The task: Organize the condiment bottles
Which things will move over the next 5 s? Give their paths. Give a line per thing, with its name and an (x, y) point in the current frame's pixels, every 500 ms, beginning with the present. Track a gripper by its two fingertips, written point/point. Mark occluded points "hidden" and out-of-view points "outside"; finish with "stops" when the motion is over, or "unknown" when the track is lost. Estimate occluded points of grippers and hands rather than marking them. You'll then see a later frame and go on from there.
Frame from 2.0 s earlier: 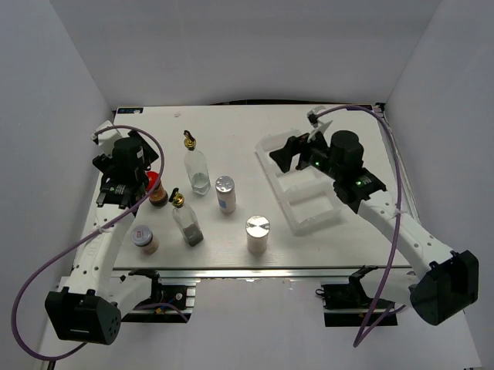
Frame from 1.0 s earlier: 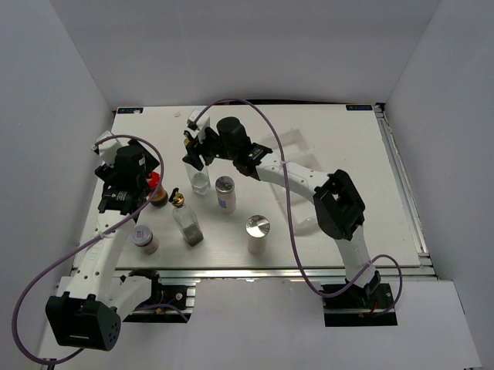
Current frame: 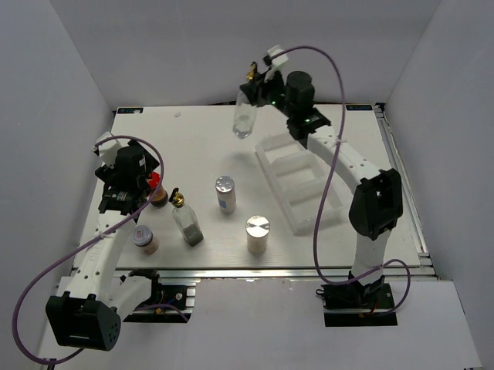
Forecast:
clear glass bottle with gold spout: (246, 108) (290, 98) (296, 112) (295, 125) (296, 129) stops
robot's left gripper: (123, 175)/(144, 157) (124, 175)/(145, 157) (126, 174)/(147, 157) (126, 174)/(147, 157) (127, 168)/(149, 151) (129, 153)/(151, 136) (168, 130)/(194, 120) (172, 166)/(200, 159) (165, 186)/(194, 183) (167, 199)/(193, 200) (176, 199)/(188, 200)
robot's right gripper: (239, 86)/(247, 81) (287, 70)/(295, 66) (291, 88)/(299, 85) (290, 104)/(297, 101) (288, 112)/(299, 107) (287, 106)/(308, 96) (301, 99)/(326, 89) (306, 110)/(332, 98) (307, 111)/(333, 100) (307, 114)/(332, 102) (310, 116)/(335, 105)

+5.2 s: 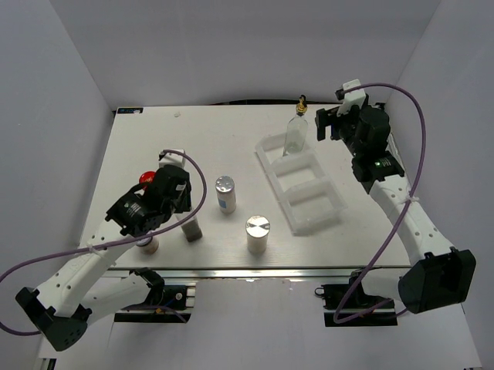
gold-spout bottle with dark contents: (185, 217) (193, 170) (231, 132) (261, 128) (274, 133) (279, 136) stops
robot's left gripper: (176, 196)/(188, 196) (169, 146)/(182, 143) (222, 100)/(234, 100) (259, 96)/(270, 98) (272, 108)/(282, 110) (273, 116)/(292, 120) (265, 114)/(290, 119) (231, 135)/(258, 138) (174, 165)/(200, 157) (172, 171)/(197, 163) (175, 170)/(201, 163)
robot's right gripper: (316, 117)/(343, 108) (346, 104)/(378, 102) (380, 107)/(411, 113) (386, 107)/(417, 114) (382, 109)/(412, 114) (373, 110)/(403, 112) (363, 114)/(393, 110) (288, 159)/(304, 134) (238, 207)/(254, 187) (249, 237)/(266, 218) (258, 232)/(273, 217)

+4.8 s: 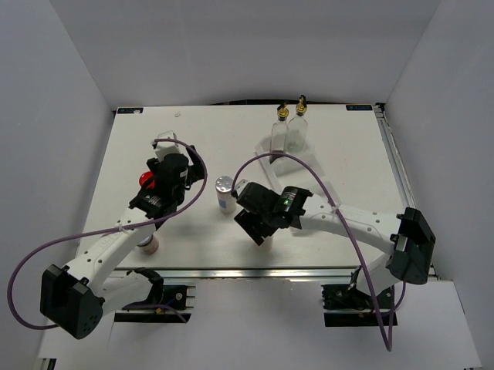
beige shaker with steel lid: (264, 231) hidden (308, 158) (310, 163) stops
white shaker with blue label: (225, 194) (225, 194) (225, 194) (225, 194) (225, 194) (227, 194) (258, 168) (280, 167) (287, 170) stops
robot's left gripper: (174, 170)/(199, 162) (183, 173)/(208, 168) (197, 176)/(221, 174) (210, 185)/(233, 187) (213, 186)/(237, 189) (219, 185)/(236, 187) (249, 158)/(267, 163) (275, 157)/(291, 164) (280, 156)/(296, 163) (283, 161)/(299, 168) (280, 157)/(301, 166)
robot's right gripper: (255, 237)/(270, 221) (283, 179)/(304, 172) (301, 159)/(322, 157) (303, 165)/(325, 164) (304, 153)/(329, 151) (321, 160)/(348, 163) (335, 161)/(361, 169) stops

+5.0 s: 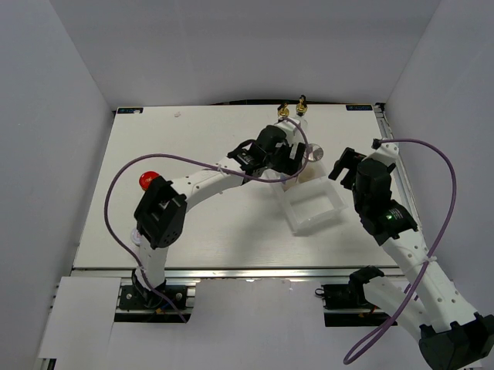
red-lidded sauce jar: (154, 189) (154, 189) hidden hidden (154, 189) (188, 181) (283, 178) (320, 185) (323, 191) (323, 194) (315, 199)
robot's left gripper: (278, 157)/(300, 167) (214, 165)/(241, 167) (156, 186)/(180, 174) (141, 193)/(162, 178) (141, 187)/(158, 176) (178, 176)/(197, 170) (272, 166)/(292, 175) (316, 169)/(333, 183) (319, 179)/(334, 192) (321, 174)/(340, 190) (287, 159)/(311, 174)
robot's right gripper: (337, 162)/(363, 170) (333, 158)/(358, 166) (330, 162)/(355, 169) (329, 163)/(354, 170) (330, 162)/(355, 169) (331, 162)/(356, 170) (350, 164)/(375, 175) (359, 164)/(383, 178) (359, 166)/(383, 180) (359, 163)/(383, 177) (345, 160)/(369, 169)

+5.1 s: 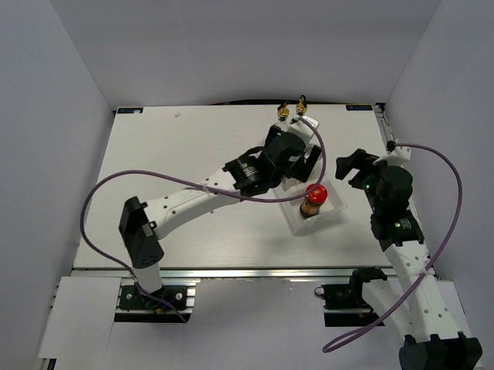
small white-lidded spice jar: hidden (144, 240) (144, 240) hidden hidden hidden (144, 240) (145, 240) (159, 223) (186, 196) (267, 183)
robot's left gripper: (281, 149)/(307, 163) (233, 159)/(261, 163) (161, 200)/(187, 187) (143, 217)/(167, 199) (141, 227)/(163, 209) (147, 210)/(170, 193) (132, 212)/(154, 195) (130, 239)/(153, 223) (140, 241)/(157, 229) (175, 198)/(193, 190) (266, 179)/(286, 181)
robot's right gripper: (339, 158)/(363, 164) (312, 166)/(336, 165) (304, 189)/(329, 185) (312, 195)/(337, 190) (299, 178)/(325, 172) (299, 163)/(325, 157) (299, 166)/(325, 161) (302, 166)/(328, 160) (304, 165)/(330, 160) (328, 158)/(355, 162) (356, 158)/(380, 170)

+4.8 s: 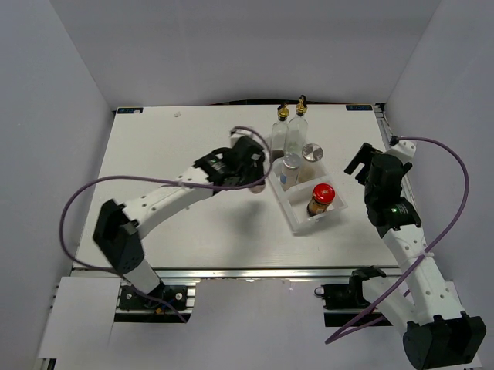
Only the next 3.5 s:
small white-lidded spice jar: (255, 180) (287, 186) (306, 197) (307, 205) stops
robot's left gripper: (239, 178)/(259, 177) (286, 181)/(305, 185) (295, 193)/(314, 200) (298, 196)/(317, 204) (298, 200)/(315, 208) (294, 194)/(317, 206) (256, 169)/(284, 177) (144, 177)/(170, 163)

